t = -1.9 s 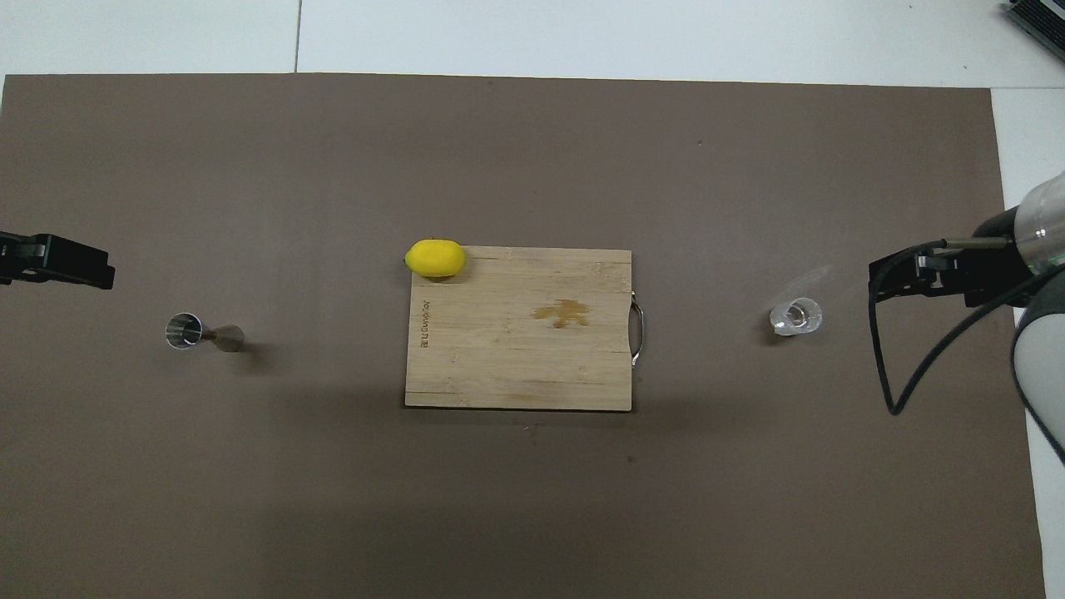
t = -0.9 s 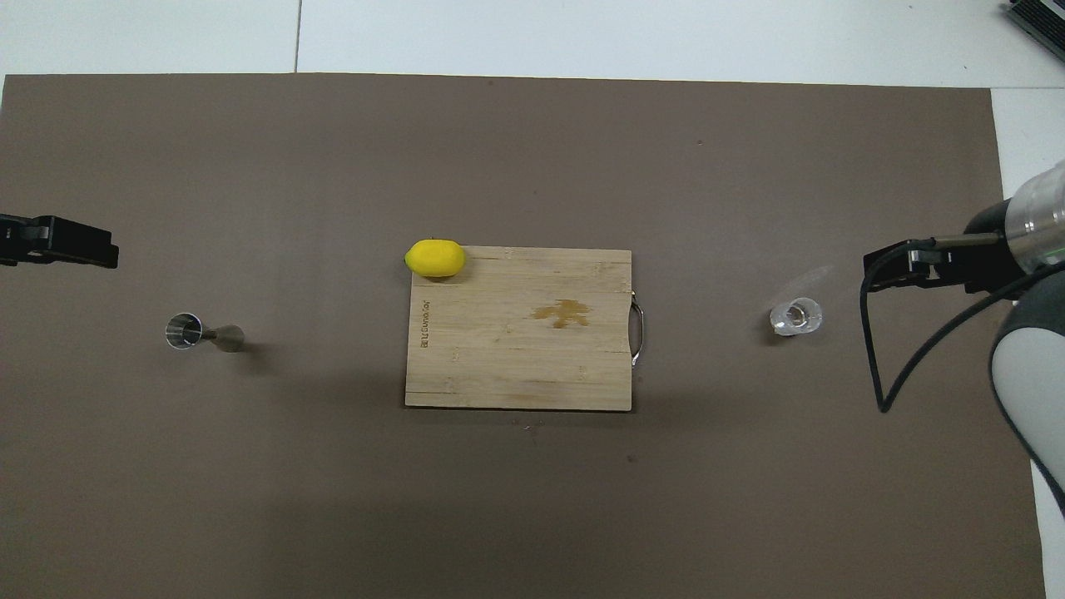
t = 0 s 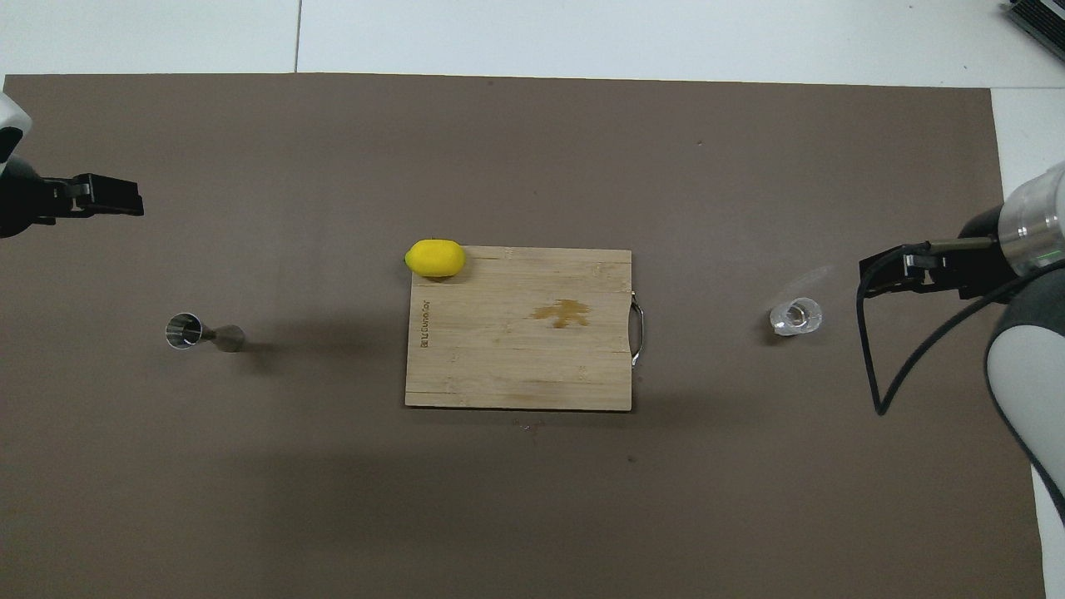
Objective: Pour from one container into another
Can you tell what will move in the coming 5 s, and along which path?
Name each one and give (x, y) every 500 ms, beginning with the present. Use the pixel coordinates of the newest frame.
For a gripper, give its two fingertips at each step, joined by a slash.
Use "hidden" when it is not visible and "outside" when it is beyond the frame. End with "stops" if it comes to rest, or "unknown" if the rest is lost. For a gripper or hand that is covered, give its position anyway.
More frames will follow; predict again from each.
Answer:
robot's left gripper: (135, 205)/(52, 214) (152, 233)/(69, 242) (155, 249)/(77, 253) (58, 270)/(3, 260) (22, 297)/(7, 262) (31, 336)/(38, 282) (105, 354)/(105, 291) (139, 362)/(132, 300) (163, 366)/(155, 305) (181, 357)/(173, 295) (184, 359)/(178, 296)

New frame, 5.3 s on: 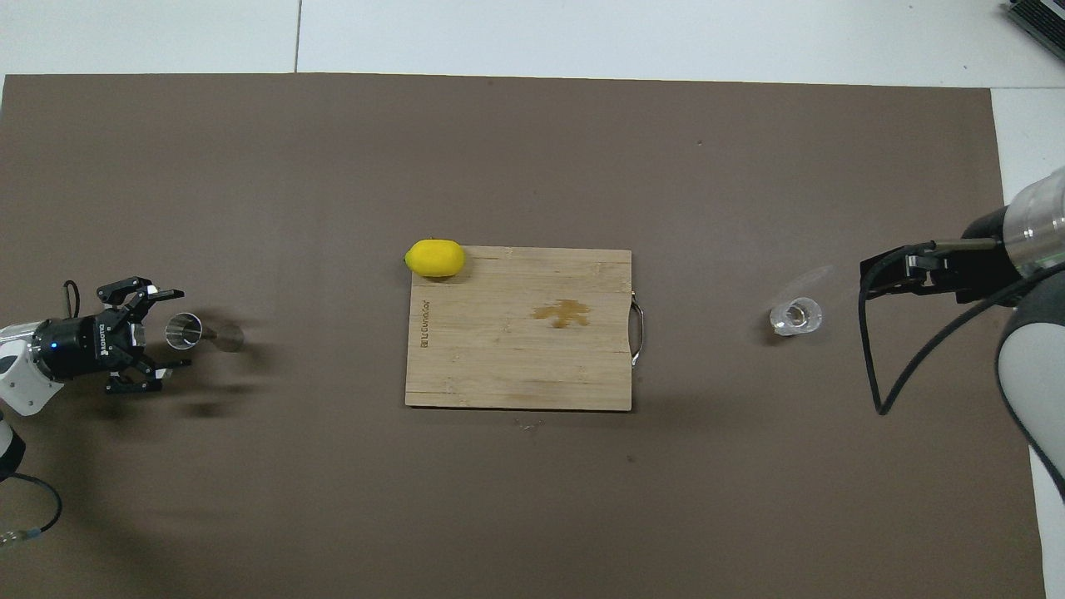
metal jigger: (205, 334) (205, 334) (205, 334) (205, 334) (205, 334) (201, 332) (196, 330) (197, 328) (201, 326) (207, 322) (235, 310)
robot's left gripper: (187, 359)/(180, 296) (200, 357)/(195, 294) (196, 356)/(192, 292) (200, 356)/(196, 292) (204, 346)/(201, 297) (207, 339)/(205, 302) (209, 332)/(207, 305) (215, 323)/(214, 307) (220, 321)/(219, 305) (226, 317)/(226, 301) (253, 307)/(252, 291)

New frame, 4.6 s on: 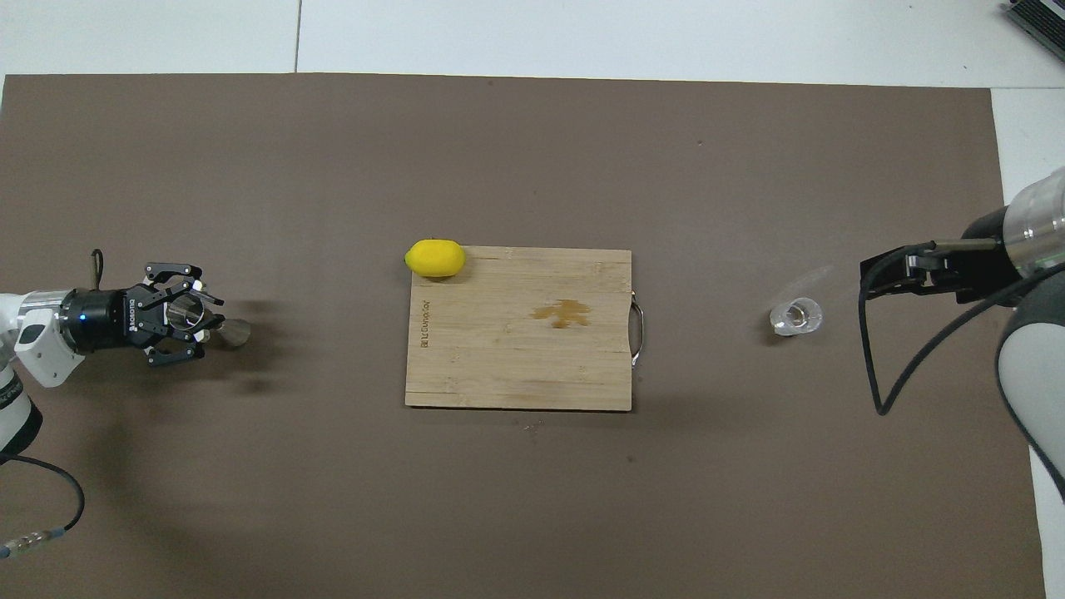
metal jigger: (208, 321) (240, 308) (288, 303) (370, 311) (452, 312) (517, 313) (558, 321) (571, 314) stops
robot's left gripper: (228, 317)/(228, 300) (258, 305)/(258, 289) (309, 297)/(309, 280) (404, 312)/(403, 294) (490, 305)/(487, 288) (561, 304)/(556, 288) (598, 310)/(591, 295) (610, 305)/(604, 290) stops
robot's right gripper: (959, 290)/(869, 287) (959, 290)/(869, 287) (959, 290)/(869, 287) (959, 290)/(869, 287) (959, 290)/(869, 287) (959, 290)/(869, 287) (961, 290)/(871, 287) (968, 292)/(878, 283) (952, 314)/(879, 265) (917, 318)/(878, 247) (881, 327)/(860, 263)

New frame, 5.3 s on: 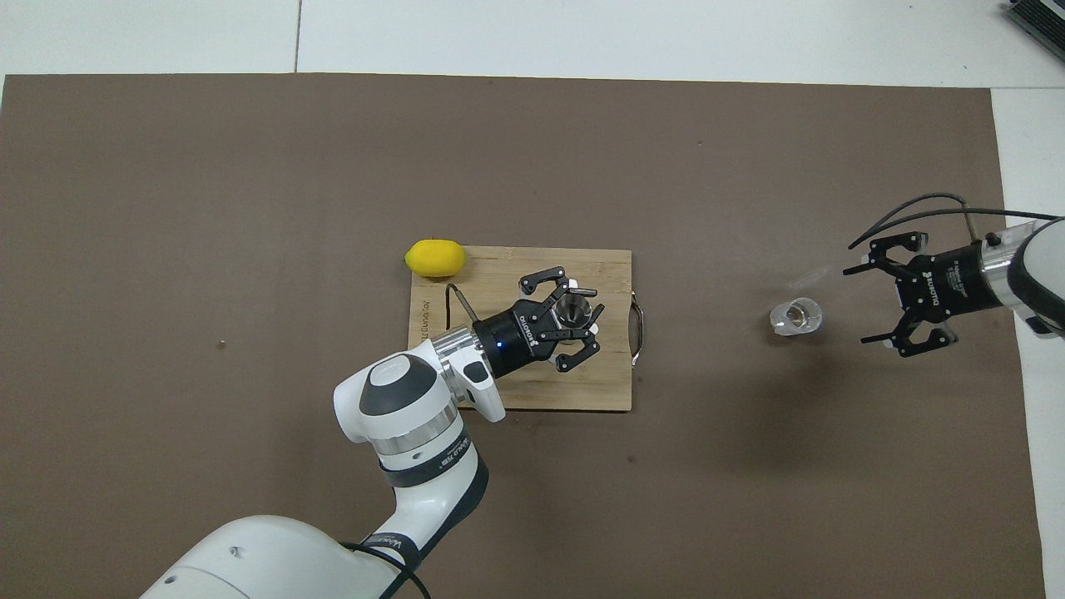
small clear glass: (795, 318) (795, 318) (795, 318) (795, 318) (795, 318) (795, 318) (795, 313) (779, 295) (717, 284) (660, 283) (631, 290)
robot's left gripper: (609, 300)/(602, 286) (611, 324)/(585, 271) (609, 328)/(581, 270) (612, 341)/(585, 283) (613, 348)/(587, 290) (613, 352)/(588, 294) (608, 359)/(583, 301) (600, 356)/(573, 297) (584, 361)/(557, 302) (562, 369)/(534, 311) (518, 366)/(490, 307)
robot's right gripper: (865, 336)/(848, 275) (849, 355)/(835, 297) (833, 350)/(821, 293) (816, 346)/(803, 290) (807, 342)/(795, 289) (794, 339)/(784, 290) (790, 328)/(784, 298) (770, 311)/(766, 278) (703, 302)/(701, 267) (655, 301)/(653, 266) (632, 309)/(628, 272)

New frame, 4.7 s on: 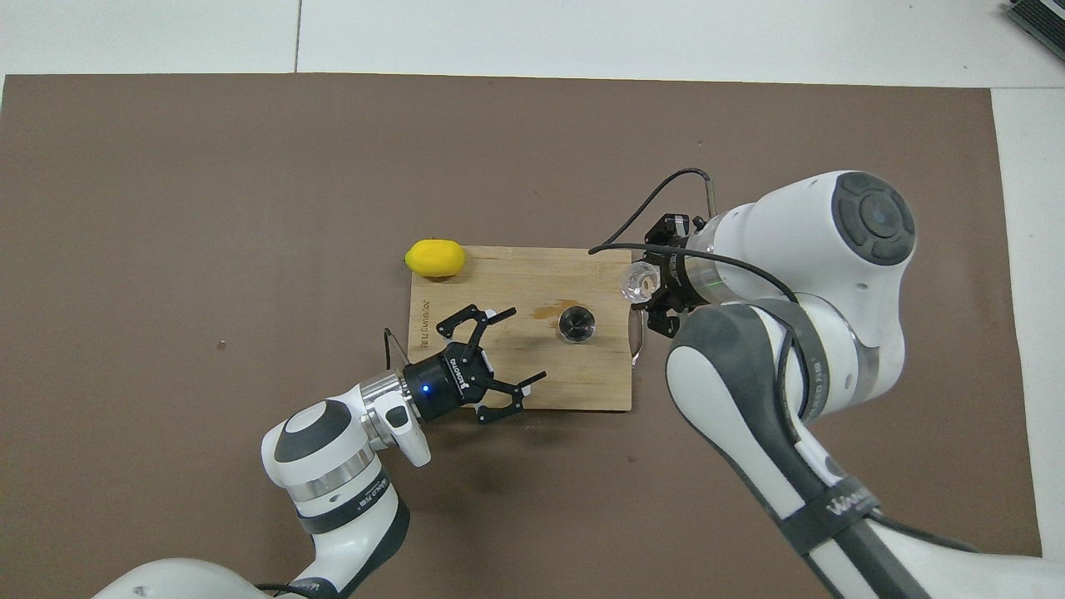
small clear glass: (641, 285) (624, 295) hidden hidden hidden hidden hidden (621, 303) (640, 300) (705, 301) (773, 308)
robot's left gripper: (544, 368)/(516, 310) (485, 364)/(458, 304) (393, 367)/(371, 304) (267, 387)/(255, 320) (169, 399)/(174, 330) (135, 407)/(145, 341) (156, 372)/(148, 315) (153, 341)/(124, 289) (158, 340)/(102, 304) (144, 348)/(70, 322) (127, 354)/(39, 338)
robot's right gripper: (641, 303)/(639, 267) (630, 311)/(625, 275) (620, 318)/(611, 283) (621, 326)/(607, 292) (625, 328)/(607, 295) (624, 327)/(605, 295) (620, 331)/(604, 297) (623, 324)/(614, 288) (631, 321)/(627, 286) (707, 314)/(705, 281) (766, 324)/(763, 292)

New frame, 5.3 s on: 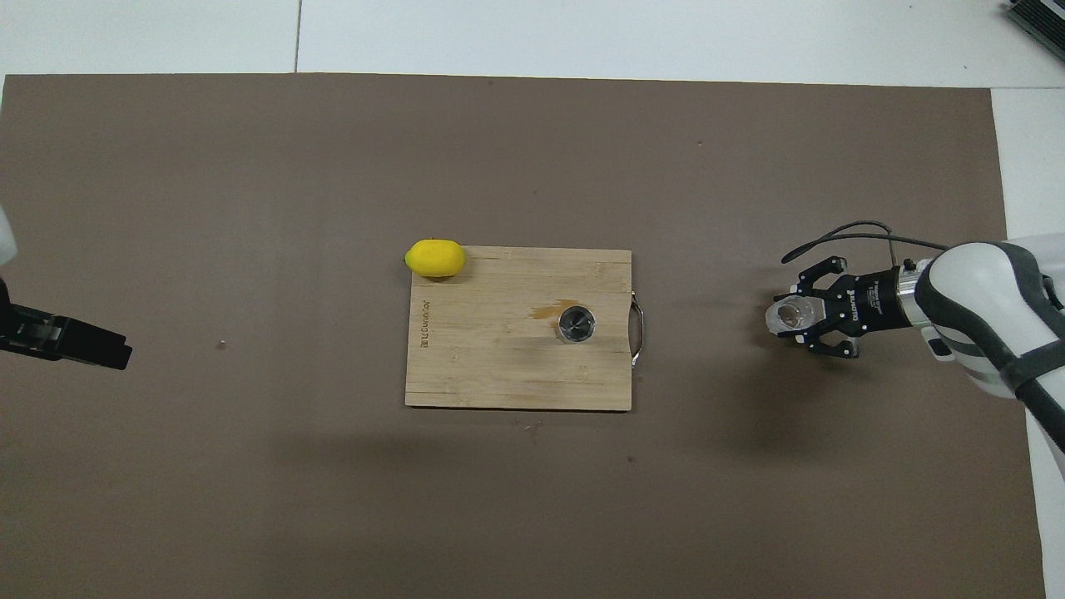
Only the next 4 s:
robot's left gripper: (119, 356)/(28, 340) (105, 355)/(14, 341) (112, 356)/(20, 341) (120, 327)/(28, 319) (130, 314)/(39, 311) (132, 310)/(40, 315) (122, 309)/(31, 315) (113, 308)/(21, 315) (114, 308)/(21, 315)
robot's right gripper: (782, 332)/(778, 301) (795, 341)/(789, 294) (821, 342)/(811, 283) (821, 346)/(781, 299) (807, 314)/(745, 292) (887, 271)/(808, 251) (968, 270)/(878, 253) (963, 279)/(872, 267) (954, 290)/(864, 279)

